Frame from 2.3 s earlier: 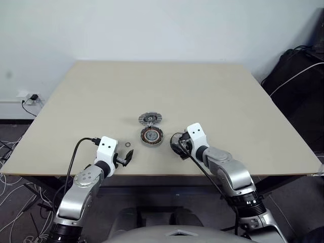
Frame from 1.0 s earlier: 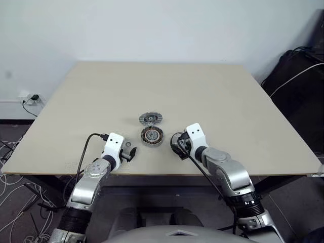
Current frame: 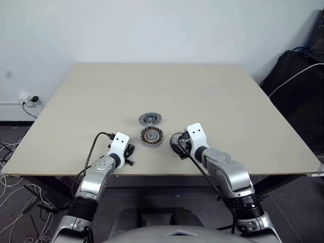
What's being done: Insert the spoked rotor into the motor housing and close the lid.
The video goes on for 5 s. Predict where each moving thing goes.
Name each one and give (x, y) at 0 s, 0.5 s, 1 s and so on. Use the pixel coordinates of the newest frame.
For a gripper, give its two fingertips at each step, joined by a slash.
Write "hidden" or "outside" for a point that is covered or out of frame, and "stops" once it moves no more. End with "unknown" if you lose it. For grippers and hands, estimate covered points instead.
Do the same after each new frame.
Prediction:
left gripper: (131, 144)/(126, 143) (148, 131)/(143, 129) (155, 131)/(151, 129) (158, 134)/(152, 131) (155, 132)/(144, 128) (143, 142)/(128, 139) (138, 147)/(122, 145) (138, 148)/(122, 146) (139, 149)/(123, 147) stops
right gripper: (171, 145)/(181, 138) (171, 144)/(181, 138) (172, 144)/(181, 138) (172, 144)/(182, 137) (173, 143)/(181, 137) (152, 135)/(158, 130) (146, 132)/(150, 128) stops

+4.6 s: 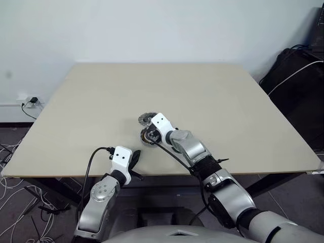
right gripper: (148, 133)/(152, 130) (147, 134)/(151, 130) (147, 133)/(151, 130) (147, 133)/(151, 130) (147, 134)/(151, 130) (148, 134)/(152, 130) (148, 134)/(152, 130) (147, 131)/(151, 127) (152, 135)/(156, 131) (169, 138)/(176, 133) (189, 140)/(199, 134)

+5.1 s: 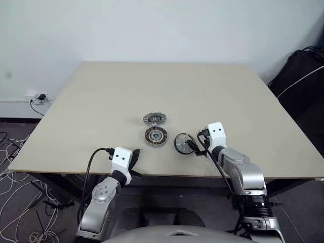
spoked rotor: (184, 143) (183, 142) (183, 144) (181, 144) (174, 131) (165, 133) (153, 134) (152, 134) (149, 134) stops
right gripper: (187, 141)/(199, 135) (183, 140)/(186, 139) (185, 139)/(186, 137) (186, 146)/(186, 143) (180, 136)/(180, 133) (170, 137)/(171, 134) (158, 136)/(159, 134) (156, 136)/(157, 134) (157, 130)/(159, 126) (153, 127)/(156, 121) (141, 129)/(146, 119)

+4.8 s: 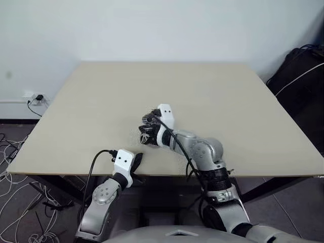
spoked rotor: (147, 134) (149, 134) (150, 134) (151, 133) (152, 133) (152, 133) (152, 133) (152, 133) (152, 132) (153, 131) (156, 131)
right gripper: (139, 128)/(145, 119) (145, 130)/(146, 120) (149, 132)/(148, 120) (153, 132)/(151, 120) (155, 133)/(154, 120) (155, 130)/(155, 119) (156, 132)/(155, 120) (156, 134)/(155, 121) (156, 135)/(155, 121) (157, 135)/(155, 122) (159, 134)/(157, 124)

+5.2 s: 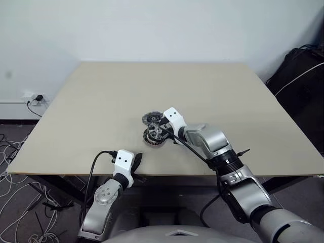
spoked rotor: (157, 131) (156, 134) (154, 136) (154, 136) (154, 136) (155, 136) (155, 136) (156, 136) (161, 137) (168, 137) (178, 139)
motor housing with copper coils: (154, 137) (154, 137) (154, 137) (154, 137) (154, 137) (155, 137) (155, 137) (156, 137) (162, 138) (168, 139) (178, 140)
round gray motor lid: (154, 119) (154, 119) (154, 119) (154, 119) (154, 119) (155, 120) (157, 120) (158, 121) (169, 121) (183, 124) (197, 127)
right gripper: (160, 133)/(159, 125) (159, 136)/(158, 127) (156, 135)/(159, 122) (152, 132)/(153, 123) (157, 134)/(158, 126) (156, 134)/(158, 126) (153, 138)/(154, 128) (150, 141)/(151, 131) (156, 141)/(157, 131) (162, 141)/(165, 131) (171, 142)/(174, 132)

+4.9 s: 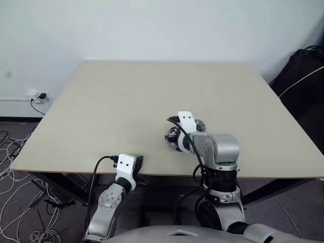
spoked rotor: (177, 138) (184, 141) hidden (178, 144) (180, 143) (181, 143) (181, 143) (181, 143) (181, 143) (181, 143) hidden
motor housing with copper coils: (177, 140) (184, 143) hidden (178, 145) (180, 145) stops
round gray motor lid: (196, 126) (202, 133) (193, 133) hidden (194, 134) (195, 134) (184, 132) (181, 131) (181, 134) (181, 136) (181, 140)
right gripper: (170, 142)/(173, 131) (175, 144)/(178, 135) (154, 145)/(156, 141) (137, 117)/(139, 115) (172, 85)/(180, 81) (201, 128)/(211, 124) (182, 141)/(192, 133) (178, 139)/(188, 132) (181, 139)/(189, 132) (184, 138)/(191, 132) (185, 139)/(190, 133)

